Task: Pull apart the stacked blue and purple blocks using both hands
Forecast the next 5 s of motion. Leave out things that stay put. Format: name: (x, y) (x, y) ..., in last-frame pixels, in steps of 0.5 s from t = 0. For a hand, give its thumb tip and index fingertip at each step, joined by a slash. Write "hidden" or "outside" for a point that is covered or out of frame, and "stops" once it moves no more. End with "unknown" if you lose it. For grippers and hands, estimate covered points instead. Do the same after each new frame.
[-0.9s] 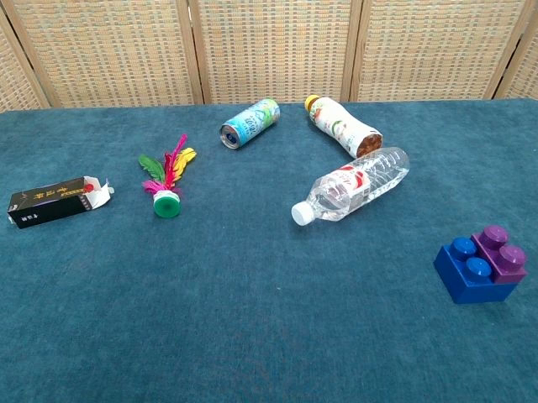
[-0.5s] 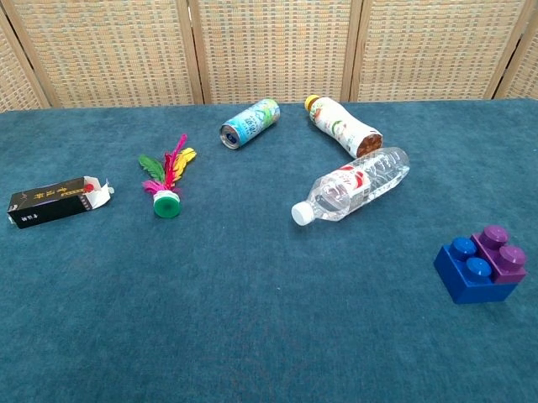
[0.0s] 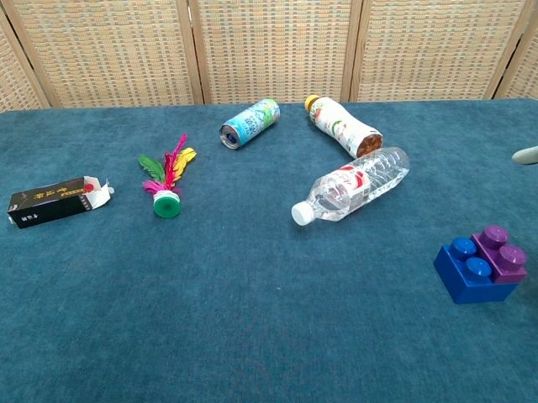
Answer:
blue toy block: (475, 270) (475, 270) (466, 260) (423, 209) (353, 163) (283, 142) (256, 140) (241, 142) (230, 139) (214, 131) (151, 120)
purple toy block: (499, 254) (499, 254) (492, 244) (454, 193) (386, 148) (313, 130) (287, 131) (275, 133) (265, 131) (278, 122) (333, 118)
left robot hand: outside outside outside outside (0, 160)/(39, 59) (91, 161)/(132, 61) (178, 165)/(213, 72) (214, 172)/(240, 110) (230, 172)/(241, 103) (210, 160)/(219, 97) (144, 148)/(154, 86)
right robot hand: (536, 243)/(514, 158) (533, 274)/(473, 204) (506, 276)/(457, 219) (460, 227)/(424, 168) (384, 181)/(363, 124) (306, 157)/(300, 107) (276, 155)/(279, 111) (263, 157)/(268, 113) (252, 155)/(256, 112) (266, 146)/(268, 106) (325, 141)/(320, 103)

